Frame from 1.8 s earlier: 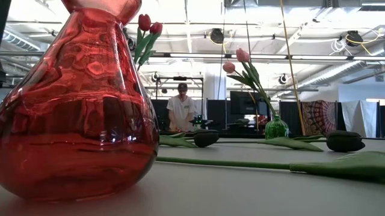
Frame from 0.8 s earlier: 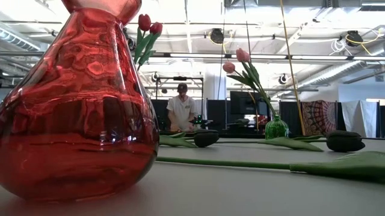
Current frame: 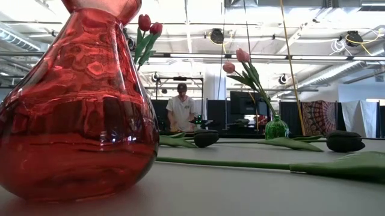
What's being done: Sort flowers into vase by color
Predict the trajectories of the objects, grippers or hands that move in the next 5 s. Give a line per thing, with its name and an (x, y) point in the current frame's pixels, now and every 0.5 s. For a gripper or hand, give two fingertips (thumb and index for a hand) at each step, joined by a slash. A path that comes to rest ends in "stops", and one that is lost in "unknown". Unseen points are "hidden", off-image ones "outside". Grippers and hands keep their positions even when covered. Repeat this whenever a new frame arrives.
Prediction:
tulip with green leaves: hidden hidden hidden hidden hidden (131, 21) (133, 23) (134, 26) (134, 27) (132, 31) (129, 39)
hand on the left: (176, 127)/(175, 130) (175, 127)/(174, 130) (173, 127)/(172, 130) (168, 127)/(166, 129) (163, 127)/(160, 129) (165, 128)/(162, 131) (167, 128)/(166, 131) (168, 128)/(166, 131) (169, 128)/(167, 130) (173, 127)/(172, 130) (172, 126)/(171, 129)
hand on the right: (192, 127)/(192, 130) (187, 127)/(187, 130) (184, 127)/(183, 130) (183, 126)/(181, 128) (187, 126)/(185, 128) (191, 127)/(191, 130) (187, 127)/(186, 130) (186, 127)/(186, 130) (189, 127)/(189, 130) (190, 119)/(189, 121) (191, 116)/(191, 118)
robot's left gripper: outside outside outside outside outside (140, 0)/outside (143, 7)/(143, 6) (145, 9)/(145, 8) (145, 10)/(146, 9) (145, 10)/(146, 5) (136, 0)/outside

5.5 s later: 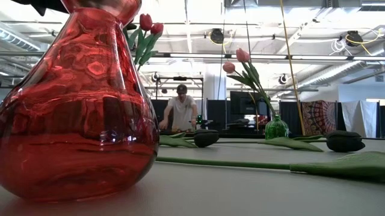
hand on the left: (164, 126)/(161, 128) (160, 126)/(158, 128) (175, 126)/(174, 129) (177, 127)/(176, 130) (174, 127)/(173, 130) (166, 128)/(164, 131) (162, 127)/(160, 130) (166, 127)/(163, 129) (171, 119)/(172, 120) (178, 102)/(180, 102) (189, 94)/(191, 92)
hand on the right: (192, 125)/(194, 128) (191, 110)/(189, 111) (184, 123)/(182, 126) (184, 125)/(182, 128) (185, 126)/(184, 129) (192, 126)/(193, 129) (193, 125)/(194, 128) (191, 125)/(191, 128) (185, 123)/(183, 126) (187, 119)/(185, 121) (189, 117)/(187, 118)
robot's left gripper: (137, 21)/(138, 7) (132, 12)/outside (122, 0)/outside outside outside outside outside (110, 45)/(106, 34) (136, 82)/(136, 78) (142, 108)/(145, 106) (149, 112)/(151, 109)

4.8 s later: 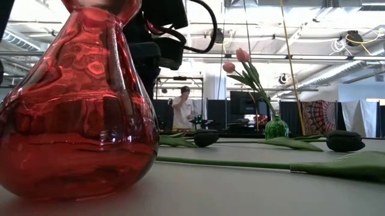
hand on the left: (185, 94)/(187, 92) (197, 94)/(199, 91) (197, 94)/(199, 92) (207, 103)/(209, 102) (217, 111)/(219, 112) (226, 119)/(228, 120) (230, 121)/(233, 122) (230, 124)/(232, 125) (228, 126)/(227, 128) stops
hand on the right: (189, 117)/(187, 118) outside (208, 98)/(209, 96) (216, 105)/(218, 104) (224, 111)/(227, 111) (231, 116)/(233, 118) outside outside outside outside outside
robot's left gripper: (148, 112)/(150, 109) (150, 115)/(151, 112) (149, 116)/(151, 112) (147, 134)/(148, 133) (147, 134)/(149, 132) (143, 133)/(145, 131) (162, 114)/(164, 111) (170, 114)/(173, 109) (161, 117)/(162, 116) (154, 137)/(153, 137) (154, 138)/(154, 138)

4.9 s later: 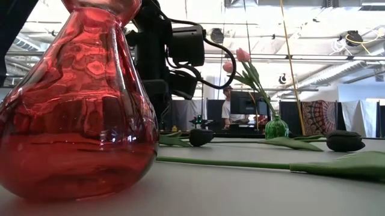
black tulip with green stem: (172, 139) (172, 139) (172, 140) (189, 114) (218, 72) hidden hidden hidden hidden hidden hidden
hand on the left: (228, 126)/(227, 128) (230, 125)/(230, 126) (231, 123)/(233, 124) (227, 123)/(229, 125) (220, 124)/(220, 126) (208, 122)/(207, 124) (190, 121)/(189, 123) (172, 123)/(170, 125) (162, 123)/(161, 125) (161, 119)/(162, 121) (161, 119)/(162, 121)
hand on the right: outside outside outside outside (240, 117)/(242, 116) (225, 118)/(226, 120) (212, 118)/(211, 120) (202, 118)/(202, 120) (189, 117)/(188, 120) (173, 116)/(170, 118) (172, 116)/(169, 117)
robot's left gripper: (154, 138)/(153, 138) (154, 138)/(154, 138) (152, 138)/(152, 138) (149, 123)/(149, 123) (191, 81)/(191, 81) outside outside outside outside outside outside

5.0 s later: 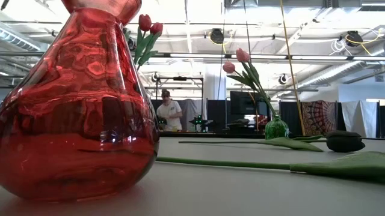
black tulip with green stem: hidden hidden hidden hidden hidden hidden hidden (98, 4) (102, 7) (99, 30) (94, 58)
hand on the left: (161, 119)/(162, 121) (165, 116)/(166, 118) (168, 113)/(170, 115) (169, 114)/(169, 116) (169, 116)/(168, 118) (169, 118)/(167, 119) (166, 115)/(164, 115) (164, 114)/(161, 113) stops

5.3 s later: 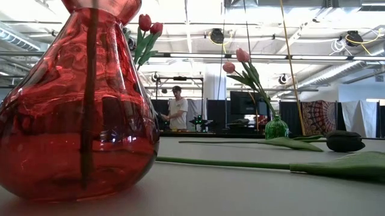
hand on the right: (165, 116)/(162, 116) (165, 116)/(162, 116) (167, 113)/(164, 113) (167, 111)/(165, 112) (167, 110)/(164, 111) (166, 108)/(164, 110) (164, 108)/(162, 109) (162, 107)/(160, 109) stops
robot's right gripper: outside outside outside outside outside outside outside (262, 17)/(261, 23) (268, 58)/(266, 62) (284, 88)/(283, 96) (309, 125)/(307, 129)

